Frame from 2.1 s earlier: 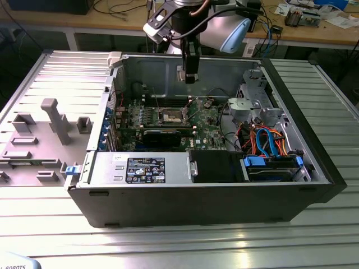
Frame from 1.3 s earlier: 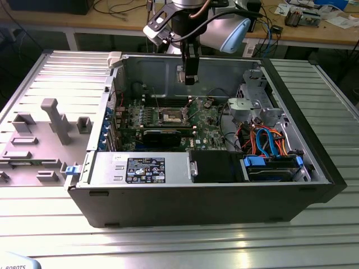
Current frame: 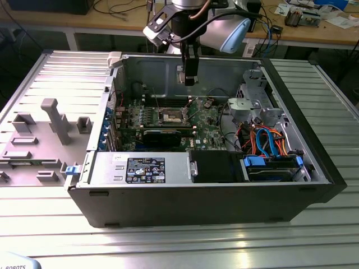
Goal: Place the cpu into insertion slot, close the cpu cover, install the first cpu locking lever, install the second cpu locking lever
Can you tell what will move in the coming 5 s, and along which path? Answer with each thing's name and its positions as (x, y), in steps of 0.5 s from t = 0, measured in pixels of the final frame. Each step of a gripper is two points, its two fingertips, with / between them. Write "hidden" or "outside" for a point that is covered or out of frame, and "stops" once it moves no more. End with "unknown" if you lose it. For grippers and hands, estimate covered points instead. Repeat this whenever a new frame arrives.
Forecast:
silver square CPU chip: (189, 78) (186, 81) (183, 83) (183, 83) (183, 83) (183, 83) (182, 84) (181, 84) (181, 84) (180, 85) (180, 88)
gripper: (189, 85)/(187, 75) (185, 88)/(184, 77) (183, 90)/(182, 79) (183, 90)/(182, 79) (183, 90)/(181, 79) (182, 90)/(181, 79) (180, 90)/(179, 80) (180, 90)/(179, 80) (180, 91)/(179, 80) (180, 91)/(178, 80) (180, 94)/(179, 83)

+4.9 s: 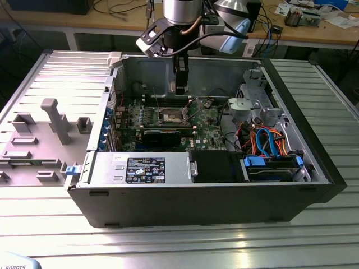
silver square CPU chip: (179, 88) (180, 89) (180, 89) (180, 89) (180, 90) (180, 91) (180, 92) (179, 94) (178, 96) (178, 98) (177, 99)
gripper: (179, 94)/(178, 83) (180, 95)/(179, 84) (180, 95)/(179, 84) (180, 95)/(179, 84) (180, 96)/(179, 85) (180, 97)/(179, 86) (180, 97)/(179, 87) (180, 98)/(179, 87) (179, 101)/(178, 91) (177, 104)/(176, 94) (177, 105)/(176, 94)

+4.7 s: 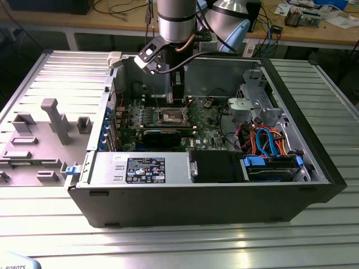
silver square CPU chip: (177, 99) (177, 99) (177, 99) (177, 99) (177, 99) (177, 99) (176, 100) (175, 102) (175, 104) (174, 106) (174, 108)
gripper: (177, 105)/(176, 94) (177, 105)/(176, 94) (177, 105)/(176, 94) (177, 105)/(176, 94) (177, 103)/(176, 92) (177, 103)/(176, 92) (177, 105)/(176, 94) (176, 108)/(175, 97) (175, 110)/(174, 99) (175, 110)/(174, 99) (174, 114)/(174, 103)

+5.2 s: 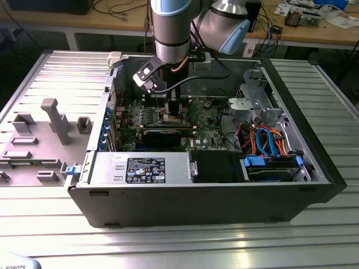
gripper: (174, 115)/(174, 104) (174, 117)/(173, 106) (174, 117)/(173, 106) (174, 117)/(173, 106) (174, 118)/(173, 107) (174, 119)/(173, 109) (173, 120)/(172, 109) stops

